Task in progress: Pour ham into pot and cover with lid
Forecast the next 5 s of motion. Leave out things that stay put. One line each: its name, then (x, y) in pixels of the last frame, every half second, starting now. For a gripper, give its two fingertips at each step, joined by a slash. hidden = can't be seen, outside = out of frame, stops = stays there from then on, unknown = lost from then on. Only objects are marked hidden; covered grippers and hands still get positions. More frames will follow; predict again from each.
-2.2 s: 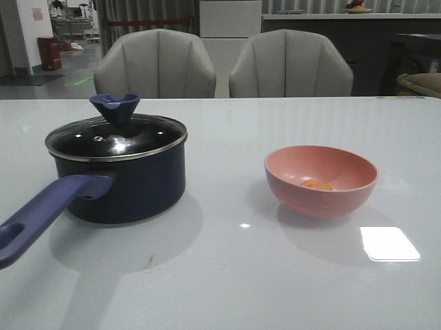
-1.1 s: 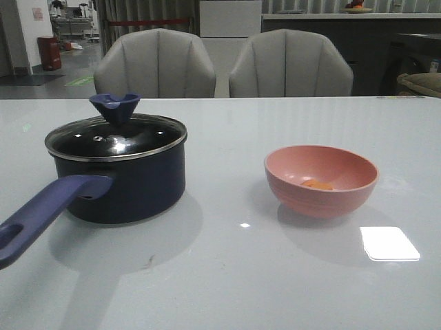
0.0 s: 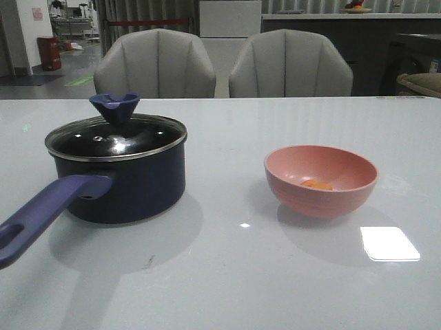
glass lid with blue knob: (116, 133) (116, 133) (116, 133) (116, 133) (116, 133) (116, 133) (116, 133) (118, 130) (81, 119) (34, 108) (5, 126)
left gripper: outside outside outside (24, 47)/(63, 49) (81, 80)/(143, 83) (91, 111)/(154, 111) (91, 112)/(150, 112) (93, 108)/(150, 108) outside outside outside

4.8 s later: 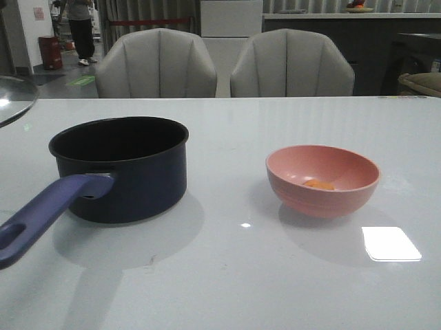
glass lid with blue knob: (6, 101) (3, 166) (2, 204) stops
right gripper: outside outside outside outside outside outside outside outside outside (394, 137)/(440, 136) (350, 172)/(388, 170)

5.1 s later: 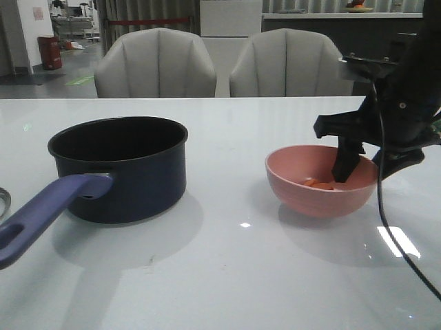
pink bowl: (322, 181) (300, 149) (234, 89) (146, 54) (121, 48) (113, 48) (106, 47) (109, 34) (205, 39) (297, 84) (308, 131)
orange ham slices: (318, 186) (297, 156) (233, 99) (147, 74) (122, 78) hidden hidden hidden hidden hidden hidden
right gripper: (339, 180)/(376, 178) (331, 152)/(350, 153) (268, 90)/(287, 88) (172, 47)/(189, 44) (125, 32)/(141, 25) (118, 46)/(137, 27) (110, 59)/(133, 28) (121, 37)/(146, 12) (236, 28)/(257, 24) (321, 73)/(350, 67) (330, 99)/(363, 94)

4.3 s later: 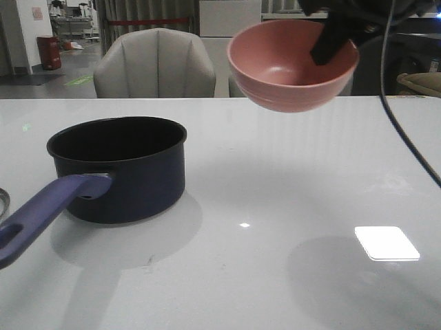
pink bowl: (293, 65) (304, 111) (314, 158) (320, 185) stops
right gripper: (318, 62)/(345, 56) (326, 88)/(358, 83) (335, 115)/(371, 110) (340, 130)/(378, 125) outside outside outside outside outside outside outside

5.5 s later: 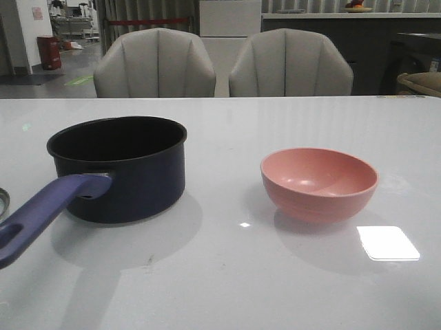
glass lid with blue knob: (3, 204) (2, 201) (2, 195) (3, 155) (36, 105) (117, 110) (112, 111) (104, 113) (106, 122) (105, 133) (104, 135)
dark blue pot with long handle: (110, 175) (110, 175) (110, 175) (110, 175) (110, 175) (110, 175) (110, 175) (110, 175) (110, 176) (103, 178) (101, 178)
left gripper: outside outside outside outside outside (93, 93)/(145, 96) (86, 94)/(138, 98) (79, 95)/(131, 100) (84, 103)/(135, 110) (86, 114)/(136, 120) (86, 116)/(136, 122)

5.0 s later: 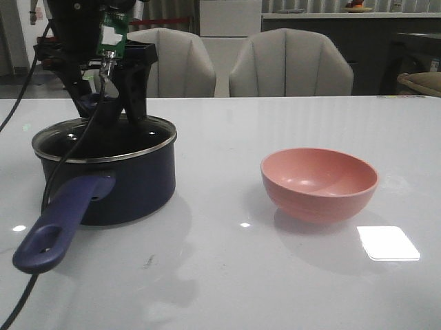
glass lid with blue knob: (104, 135) (109, 107) (102, 130) (101, 134) stops
left gripper: (86, 116)/(136, 122) (89, 88)/(140, 94) (84, 113)/(136, 119) (83, 116)/(141, 123) (83, 112)/(143, 119) outside outside outside outside outside outside

